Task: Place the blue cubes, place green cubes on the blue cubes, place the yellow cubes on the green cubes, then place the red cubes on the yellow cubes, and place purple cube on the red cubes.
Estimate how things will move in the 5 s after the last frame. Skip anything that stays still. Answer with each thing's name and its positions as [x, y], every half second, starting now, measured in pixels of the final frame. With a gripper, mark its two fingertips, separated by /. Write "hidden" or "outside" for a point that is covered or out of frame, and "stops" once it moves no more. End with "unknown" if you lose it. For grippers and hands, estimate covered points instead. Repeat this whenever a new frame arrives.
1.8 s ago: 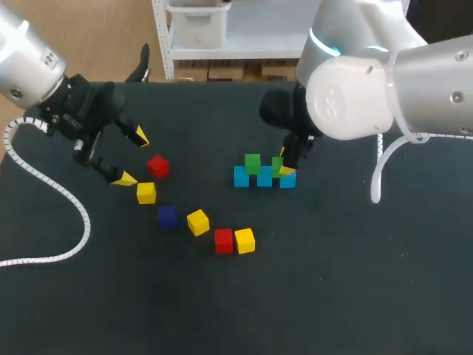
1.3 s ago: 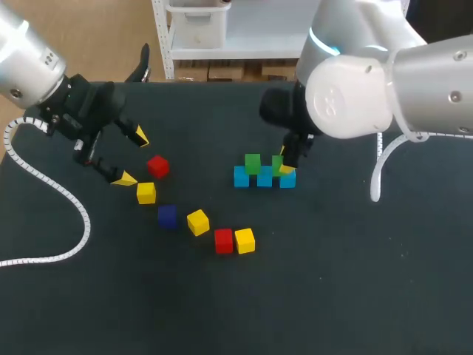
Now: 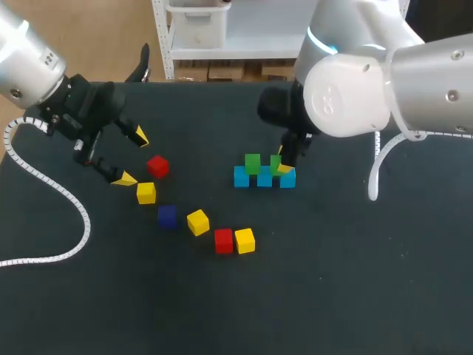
robot's right gripper: [284, 170]/[284, 160] [283, 170]/[283, 160] [284, 170]/[284, 160] [283, 171]/[283, 161] [283, 171]/[283, 160] [283, 171]/[283, 161] [283, 171]/[283, 160] [285, 170]/[286, 143] [322, 159]/[316, 128] [361, 161]/[354, 126] [388, 162]/[379, 128]

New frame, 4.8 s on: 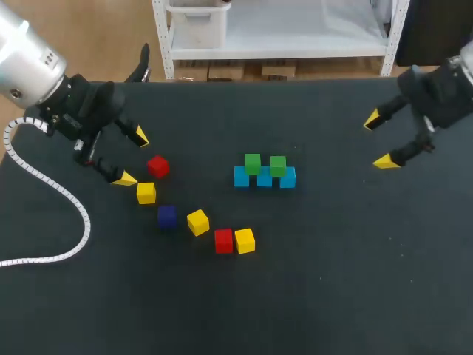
yellow cube: [198, 223] [198, 223] [198, 223] [198, 223] [198, 223] [198, 223] [198, 223] [200, 221] [208, 210] [217, 179] [236, 168]
robot's left gripper: [144, 145]/[133, 181] [144, 145]/[133, 181] [144, 145]/[133, 181] [150, 148]/[135, 185] [197, 179]/[174, 216] [218, 200]/[186, 231] [217, 203]/[182, 229] [204, 211]/[189, 222] [210, 200]/[199, 210] [210, 167]/[206, 179] [229, 156]/[228, 170]
robot's right gripper: [377, 164]/[368, 128] [397, 163]/[387, 128] stops

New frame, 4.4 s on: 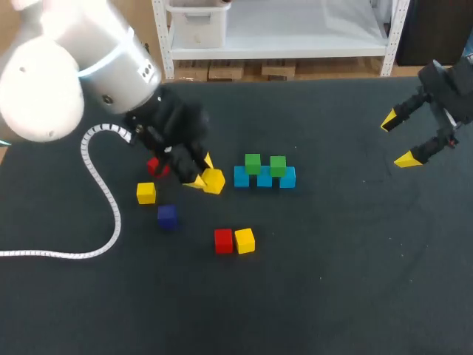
yellow cube: [213, 181] [232, 170] [251, 159] [268, 154] stops
robot's left gripper: [209, 171]/[204, 184] [221, 158]/[220, 171] [245, 151]/[243, 163] [260, 146]/[260, 158] stops

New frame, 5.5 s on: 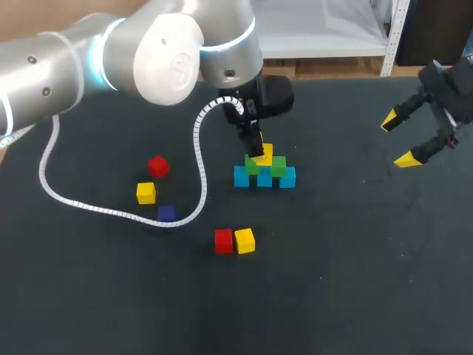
yellow cube: [146, 193] [146, 193] [146, 193] [146, 193] [146, 193] [146, 193] [147, 192] [148, 191] [161, 177] [195, 155] [221, 153]
robot's left gripper: [258, 144]/[260, 158] [261, 136]/[264, 163] [238, 123]/[238, 155] [177, 141]/[178, 174] [142, 172]/[141, 207] [137, 173]/[134, 208] [142, 172]/[136, 205] [146, 186]/[144, 197] [156, 170]/[154, 183] [195, 145]/[193, 158] [219, 148]/[218, 160]

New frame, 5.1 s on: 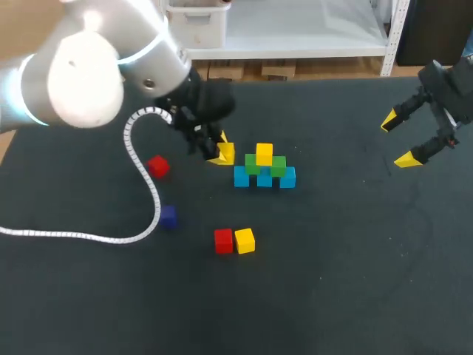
yellow cube: [225, 154] [236, 151] [243, 150] [244, 151] stops
robot's left gripper: [224, 147]/[222, 159] [237, 144]/[235, 155] [242, 143]/[240, 155] [243, 145]/[241, 156] stops

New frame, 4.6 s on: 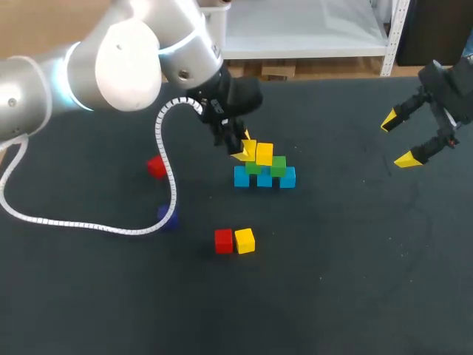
robot's left gripper: [247, 145]/[245, 156] [247, 145]/[245, 156] [247, 146]/[245, 157] [247, 146]/[245, 157] [247, 147]/[246, 158] [248, 147]/[246, 159] [248, 142]/[245, 164] [236, 130]/[233, 162] [192, 131]/[187, 164] [135, 140]/[131, 175] [113, 138]/[110, 177]

